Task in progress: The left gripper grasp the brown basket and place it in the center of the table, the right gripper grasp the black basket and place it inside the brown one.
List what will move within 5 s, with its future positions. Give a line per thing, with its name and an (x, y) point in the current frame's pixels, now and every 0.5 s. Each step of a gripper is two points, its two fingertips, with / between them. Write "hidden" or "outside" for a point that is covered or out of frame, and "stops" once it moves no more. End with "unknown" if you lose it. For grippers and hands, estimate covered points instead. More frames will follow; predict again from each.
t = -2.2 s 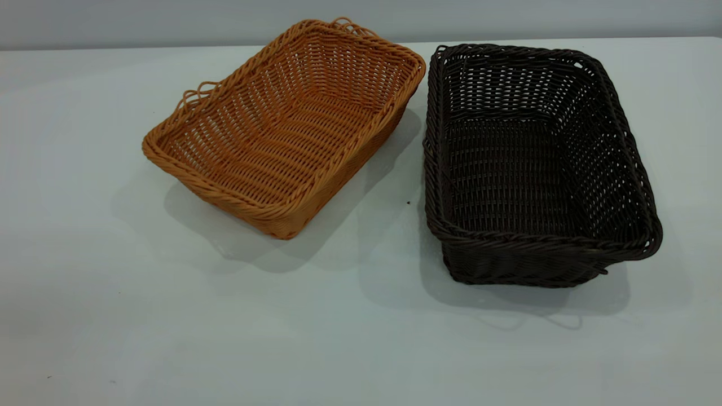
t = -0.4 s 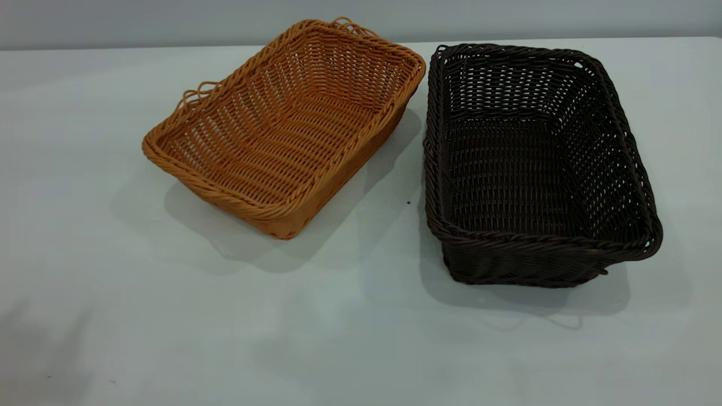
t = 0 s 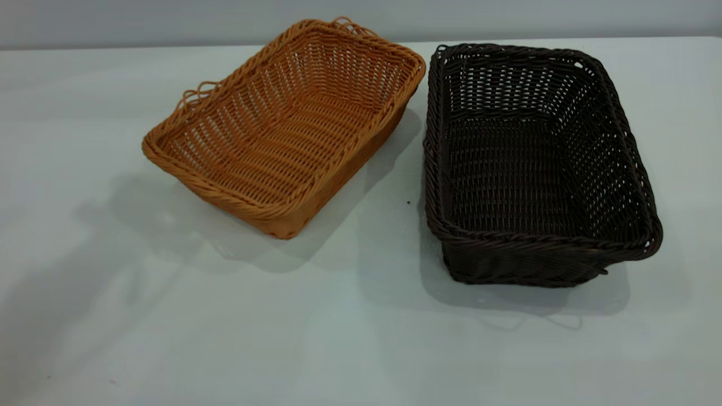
brown wicker basket: (285, 127) (285, 127) (285, 127) (280, 90) (274, 52) (274, 55) (266, 62) (296, 108) (340, 165) (352, 177) (354, 176)
black wicker basket: (537, 165) (537, 165) (537, 165) (537, 165) (537, 165) (529, 160) (539, 148) (571, 113) (606, 71) (547, 76) (457, 95)
robot's left gripper: outside (218, 51)/(251, 58) (238, 89)/(267, 97) (252, 113)/(257, 114) (237, 6)/(243, 8) (237, 6)/(243, 8) (230, 5)/(236, 7) (257, 68)/(260, 72) (353, 130)/(354, 140) (309, 40)/(330, 63) outside/(178, 0)
robot's right gripper: outside outside outside (574, 152)/(626, 204) (488, 224)/(528, 279) (508, 241)/(546, 287) (597, 239)/(603, 245) outside outside (711, 62)/(716, 68) (531, 96)/(538, 100)

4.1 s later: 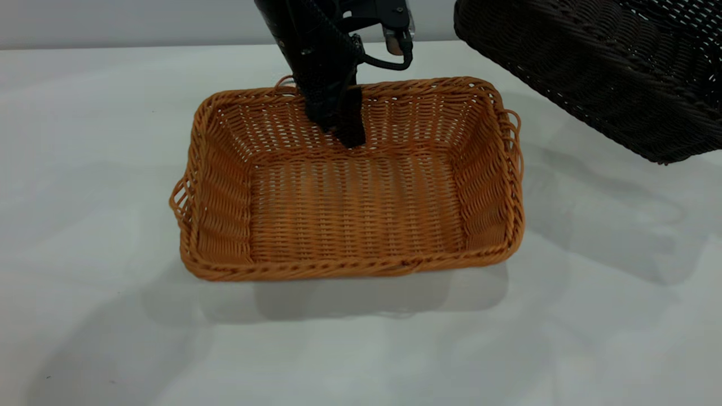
brown wicker basket: (351, 178) (353, 177) (355, 175) (356, 174) (361, 175) (370, 173) stops
black wicker basket: (615, 61) (525, 80) (436, 99) (347, 119) (357, 134) (368, 140) (375, 141) stops
robot's left gripper: (356, 126)/(358, 143) (254, 9)/(282, 26) outside/(174, 3) outside/(177, 2) outside/(177, 3) outside outside stops
robot's right gripper: outside (677, 61)/(682, 67) (501, 101)/(508, 105) (480, 134)/(487, 137) (482, 143)/(493, 147) (516, 74)/(562, 96) outside outside stops

